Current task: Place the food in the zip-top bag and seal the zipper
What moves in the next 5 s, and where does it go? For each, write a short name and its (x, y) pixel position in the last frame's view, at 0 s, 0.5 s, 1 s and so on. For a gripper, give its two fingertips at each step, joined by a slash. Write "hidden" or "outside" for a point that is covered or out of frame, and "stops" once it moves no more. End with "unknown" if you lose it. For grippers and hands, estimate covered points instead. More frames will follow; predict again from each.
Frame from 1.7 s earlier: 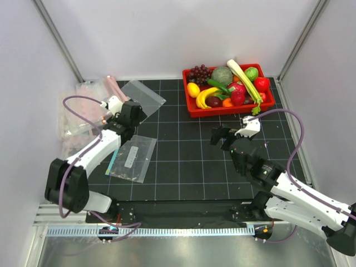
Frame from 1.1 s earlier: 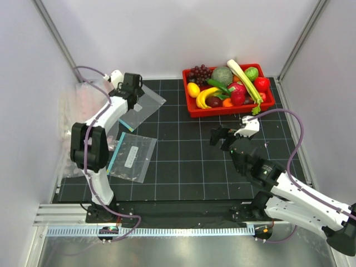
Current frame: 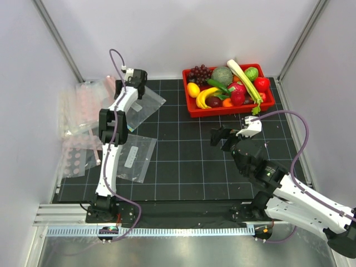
clear zip-top bag with pink dots: (99, 102) (100, 101) (113, 99) (139, 121) (157, 126) (179, 127) (187, 129) (199, 135) (191, 143) (186, 147) (184, 147)
robot's left gripper: (116, 99)/(126, 98) (118, 101)/(118, 101) (128, 98)/(128, 98) (147, 132)/(147, 132) (165, 137)/(165, 137) (180, 141)/(180, 141) (185, 146)/(185, 146) (191, 151)/(191, 151) (178, 142)/(189, 145) (178, 141)/(191, 145) (180, 142)/(193, 146)
robot's right gripper: (212, 129)/(231, 131) (212, 129)/(231, 131) (209, 130)/(229, 132) (201, 134)/(217, 134) (190, 139)/(201, 140) (191, 139)/(200, 140) (196, 136)/(207, 138) (203, 137)/(206, 138) (198, 139)/(198, 139) (193, 141)/(193, 141) (192, 142)/(192, 142)

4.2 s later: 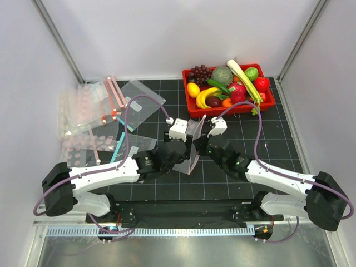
clear zip-top bag with pink dots: (186, 147) (185, 147) (182, 147) (173, 144) (165, 140) (160, 136) (156, 139) stops
robot's left gripper: (178, 140)/(190, 143) (178, 141)/(192, 146) (186, 142)/(188, 143) (177, 136)/(177, 136) (159, 132)/(159, 132) (156, 128)/(156, 128) (161, 128)/(161, 128) (160, 128)/(160, 128) (160, 127)/(160, 127) (162, 128)/(162, 128) (163, 129)/(163, 129)
robot's right gripper: (194, 141)/(194, 141) (193, 142)/(193, 142) (192, 142)/(192, 142) (193, 141)/(193, 141) (194, 140)/(195, 140) (188, 139)/(197, 139) (182, 140)/(197, 139) (199, 127)/(215, 127) (228, 95)/(239, 100) (240, 83)/(252, 85) (245, 89)/(256, 90)

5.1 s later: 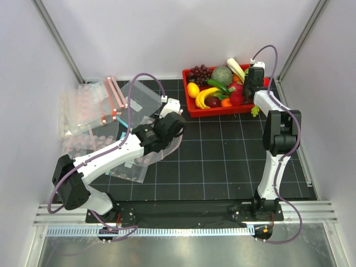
clear zip-top bag with pink dots: (156, 141) (156, 141) (156, 141) (155, 141) (146, 137) stops
celery stalk: (246, 83) (247, 83) (251, 73) (248, 60) (210, 105) (196, 147) (200, 149) (199, 147) (198, 146) (194, 145) (192, 150)
robot's left gripper: (163, 129)/(163, 129) (163, 129)/(163, 129) (163, 129)/(163, 129) (162, 129)/(162, 129) (149, 125)/(149, 125) (144, 124)/(144, 124) (144, 124)/(144, 124) (144, 125)/(144, 125) (144, 125)/(144, 125) (149, 128)/(149, 128) (151, 128)/(151, 128)
robot's right gripper: (247, 89)/(253, 90) (248, 86)/(250, 87) (254, 71)/(256, 72) (248, 59)/(251, 59) (214, 98)/(216, 98) (195, 139)/(208, 137) (192, 139)/(208, 132) (191, 150)/(204, 141) (193, 146)/(194, 145) (193, 142)/(195, 141) (193, 142)/(194, 141)

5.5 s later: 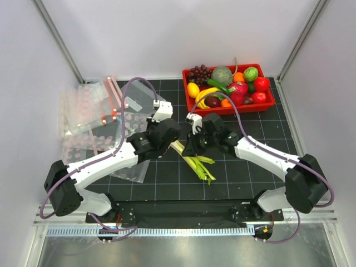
clear zip-top bag with pink dots: (146, 136) (149, 132) (155, 133) (162, 129) (159, 135) (158, 137) (159, 138) (161, 140) (164, 142) (171, 147) (176, 152)
celery stalk: (189, 156) (182, 152) (182, 144) (186, 144) (186, 154) (180, 157) (179, 156) (179, 156) (180, 155) (184, 149) (188, 145)
robot's left gripper: (153, 126)/(153, 126) (167, 131)/(167, 131) (181, 137)/(181, 137) (192, 145)/(192, 145) (179, 138)/(179, 138) (172, 132)/(172, 132) (168, 132)/(168, 132) (167, 132)/(167, 132) (175, 137)/(175, 137) (184, 146)/(184, 146) (187, 142)/(187, 142)
robot's right gripper: (183, 154)/(185, 153) (178, 151)/(179, 151) (179, 143)/(180, 144) (183, 142)/(186, 145) (186, 139)/(193, 141) (183, 147)/(194, 145) (179, 163)/(191, 159) (186, 165)/(187, 165) (186, 157)/(186, 157) (193, 151)/(194, 151) (198, 145)/(198, 145)

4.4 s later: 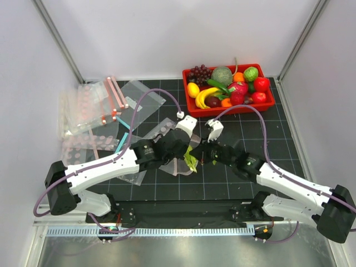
clear zip-top bag with pink dots: (171, 146) (176, 152) (184, 150) (188, 142) (191, 144) (186, 141) (181, 139) (182, 139) (187, 139) (171, 132) (166, 133)
celery stalk: (184, 149) (187, 145) (190, 144) (189, 143) (197, 147) (191, 143) (184, 142) (186, 141) (192, 143) (173, 136) (166, 137)
robot's left gripper: (184, 145)/(184, 145) (185, 143)/(185, 143) (199, 136)/(199, 136) (201, 127)/(201, 127) (193, 132)/(193, 132) (179, 127)/(179, 127) (174, 124)/(174, 124) (175, 125)/(175, 125) (179, 126)/(179, 126) (153, 120)/(153, 120) (150, 119)/(150, 119)
robot's right gripper: (191, 152)/(191, 152) (200, 144)/(200, 144) (193, 141)/(193, 141) (184, 142)/(189, 139) (191, 141)/(201, 136) (196, 141)/(210, 137) (193, 145)/(204, 141) (197, 144)/(197, 144) (202, 135)/(203, 135) (201, 132)/(216, 130) (217, 110)/(235, 114)

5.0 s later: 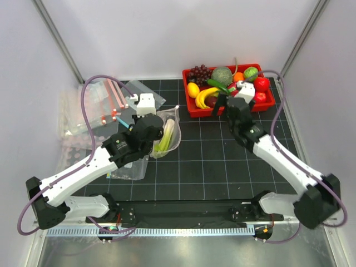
clear zip-top bag with pink dots: (165, 133) (168, 134) (170, 134) (171, 134) (172, 136) (171, 139) (168, 139) (166, 136) stops
red pomegranate: (237, 98) hidden hidden hidden (193, 128) (180, 135) (175, 127) (166, 122) stops
robot's left gripper: (151, 119)/(151, 119) (156, 121)/(156, 121) (160, 122)/(160, 122) (162, 123)/(162, 123) (163, 123)/(163, 123) (167, 124)/(167, 124) (165, 124)/(165, 124) (155, 122)/(155, 122) stops
robot's right gripper: (217, 104)/(236, 109) (231, 93)/(248, 100) (232, 94)/(242, 99) (207, 108)/(218, 108) (182, 135)/(191, 128) (176, 136)/(186, 129) (175, 131)/(192, 123) (200, 113)/(217, 112) (209, 98)/(225, 98) (219, 82)/(231, 80) (219, 88)/(222, 87)

